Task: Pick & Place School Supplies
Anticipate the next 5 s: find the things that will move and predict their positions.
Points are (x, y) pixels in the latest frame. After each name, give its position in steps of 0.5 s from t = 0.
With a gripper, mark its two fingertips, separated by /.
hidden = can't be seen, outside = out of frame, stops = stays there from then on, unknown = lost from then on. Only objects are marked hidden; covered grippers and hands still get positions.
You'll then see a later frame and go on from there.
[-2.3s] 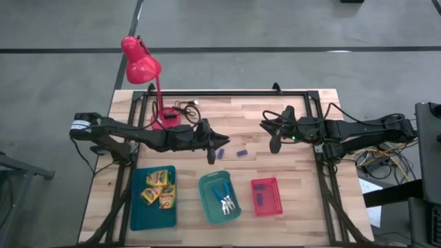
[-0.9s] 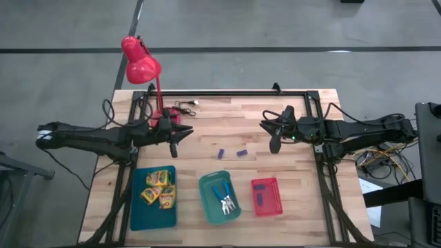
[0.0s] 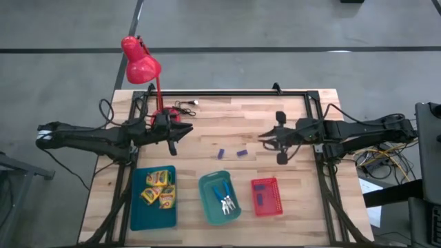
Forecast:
robot's right gripper: (258, 139)/(258, 137) (258, 143)/(257, 138) (249, 149)/(247, 140) (245, 150)/(243, 141) (242, 154)/(241, 145) (244, 157)/(242, 149) (243, 157)/(241, 149) (244, 157)/(241, 149) (246, 157)/(245, 152) stops

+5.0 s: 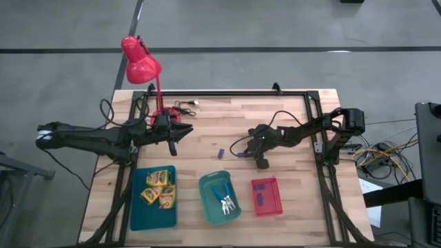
purple eraser: (243, 154) (243, 152) (243, 143) (260, 153) (270, 175) (267, 186) (266, 194) stops
robot's right gripper: (246, 156)/(245, 154) (244, 153)/(244, 151) (244, 145)/(243, 143) (263, 151)/(262, 148) (275, 177)/(274, 174) (271, 187)/(270, 185) (270, 194)/(269, 192) (268, 197)/(266, 193) (265, 195)/(264, 190) (260, 180)/(258, 173) (255, 169)/(251, 158)

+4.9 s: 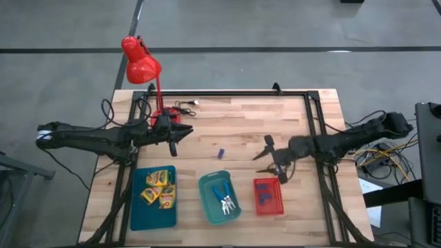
purple eraser: (220, 154) (220, 154) (220, 154) (220, 154) (222, 154) (223, 154) (226, 155) (237, 157) (241, 157) stops
robot's right gripper: (256, 172)/(253, 161) (250, 163)/(245, 153) (226, 154)/(224, 145) (216, 151)/(215, 143) (216, 156)/(217, 148) (218, 158)/(219, 150) (223, 160)/(223, 151) (234, 160)/(234, 152) (241, 161)/(240, 153) (237, 152)/(234, 143) (246, 160)/(239, 154)

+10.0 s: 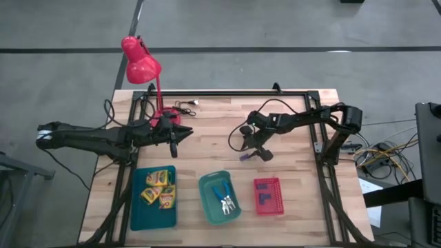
purple eraser: (245, 157) (245, 157) (245, 158) (245, 158) (245, 157) (245, 157) (242, 151) (246, 150) (262, 162) (271, 174) (269, 186)
robot's right gripper: (246, 158)/(241, 151) (247, 161)/(242, 154) (247, 160)/(242, 153) (248, 160)/(244, 154) (248, 159)/(246, 156) (247, 158)/(246, 156) (242, 154)/(241, 152) (245, 144)/(244, 141) (270, 158)/(268, 155) (275, 177)/(273, 175) (273, 193)/(271, 191)

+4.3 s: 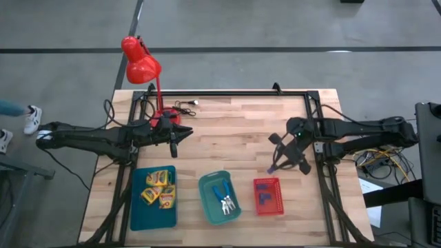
purple eraser: (272, 169) (270, 181) (268, 193) (266, 199) stops
robot's right gripper: (274, 168)/(272, 166) (277, 189)/(274, 187) (270, 197)/(268, 195) (268, 200)/(264, 197) (268, 201)/(263, 196) (261, 190)/(258, 187) (257, 173)/(257, 173) (262, 151)/(262, 151) (277, 138)/(277, 138) (286, 133)/(286, 133) (285, 137)/(285, 137)

